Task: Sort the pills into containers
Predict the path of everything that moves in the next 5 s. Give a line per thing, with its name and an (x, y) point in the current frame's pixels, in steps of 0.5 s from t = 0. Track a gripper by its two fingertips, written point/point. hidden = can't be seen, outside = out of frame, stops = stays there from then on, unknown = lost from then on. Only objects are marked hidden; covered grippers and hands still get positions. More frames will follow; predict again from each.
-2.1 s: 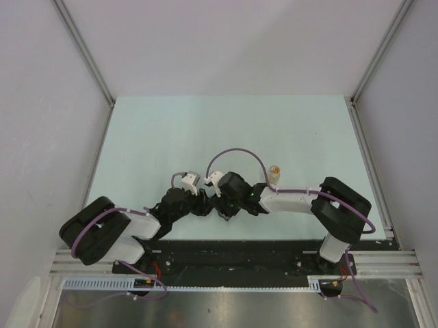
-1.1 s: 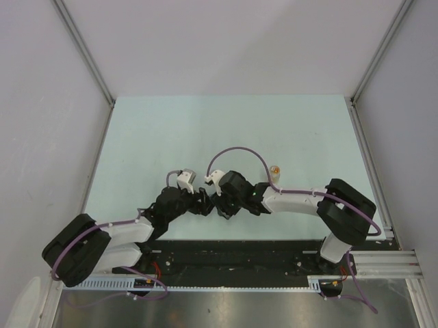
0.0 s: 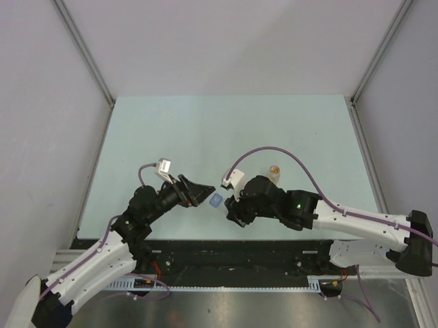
blue and clear pill organizer: (222, 204) (224, 204) (225, 204) (225, 204) (225, 204) (225, 203) (225, 201) (226, 190) (226, 184) (225, 181) (224, 180)
robot's left gripper: (203, 186)/(214, 187) (210, 194)/(217, 194) (216, 199)/(222, 199) (218, 199)/(222, 199) (220, 198)/(222, 198) (220, 198)/(222, 198) (219, 193)/(221, 192) (218, 180)/(219, 179) (219, 177)/(220, 175) (218, 174)/(219, 173) (218, 173)/(218, 172)
robot's right gripper: (228, 215)/(234, 207) (229, 214)/(235, 205) (229, 215)/(235, 206) (229, 216)/(235, 206) (229, 216)/(236, 206) (222, 221)/(234, 202) (233, 195)/(249, 182) (246, 177)/(259, 179) (234, 185)/(242, 187) (232, 187)/(237, 187) (231, 187)/(234, 188)

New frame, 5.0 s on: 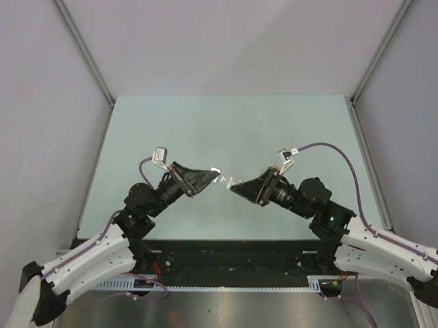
robot's left gripper: (218, 173)/(218, 172) (217, 172)/(217, 171) (218, 173)/(217, 172) (217, 173)/(217, 172) (219, 175)/(218, 174) (220, 177)/(220, 175) (221, 176)/(220, 175) (222, 179)/(222, 177) (222, 179)/(221, 177) (221, 182)/(221, 181) (226, 182)/(227, 183)
robot's right gripper: (231, 187)/(234, 188) (231, 187)/(233, 187) (230, 187)/(232, 187) (230, 187)/(231, 187) (226, 187)/(231, 186) (225, 186)/(227, 186) (225, 186)/(228, 186) (232, 188)/(235, 188) (234, 188)/(236, 188) (239, 183)/(241, 183) (239, 181)/(241, 181)

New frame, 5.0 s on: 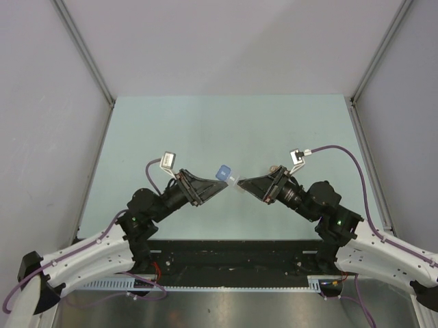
blue and clear pill organizer: (232, 180) (231, 179) (231, 178) (233, 177) (234, 176) (244, 178) (241, 198) (237, 206) (235, 205) stops
robot's left gripper: (226, 182)/(226, 183) (228, 181)/(229, 181) (230, 180)/(231, 180) (231, 178)/(231, 178) (230, 178)/(230, 179) (222, 187)/(224, 190) (209, 193)/(221, 197) (205, 195)/(220, 198) stops
robot's right gripper: (239, 181)/(241, 181) (239, 181)/(240, 181) (238, 181)/(240, 181) (238, 179)/(239, 180) (240, 179)/(242, 179) (253, 180)/(255, 180) (247, 196)/(251, 197) (240, 204)/(244, 204) (237, 202)/(240, 202) (235, 201)/(243, 201) (236, 200)/(248, 199)

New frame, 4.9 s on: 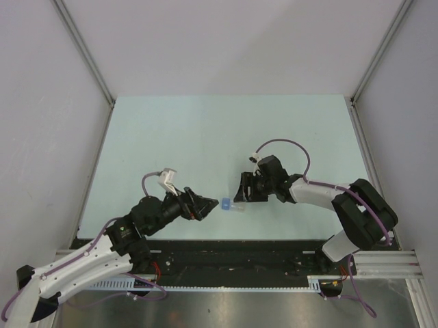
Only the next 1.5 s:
robot's left gripper: (203, 197)/(217, 200) (203, 197)/(218, 201) (194, 187)/(213, 190) (179, 185)/(197, 187)
robot's right gripper: (235, 200)/(247, 200) (240, 191)/(253, 189) (261, 180)/(278, 175) (294, 176)/(315, 177)

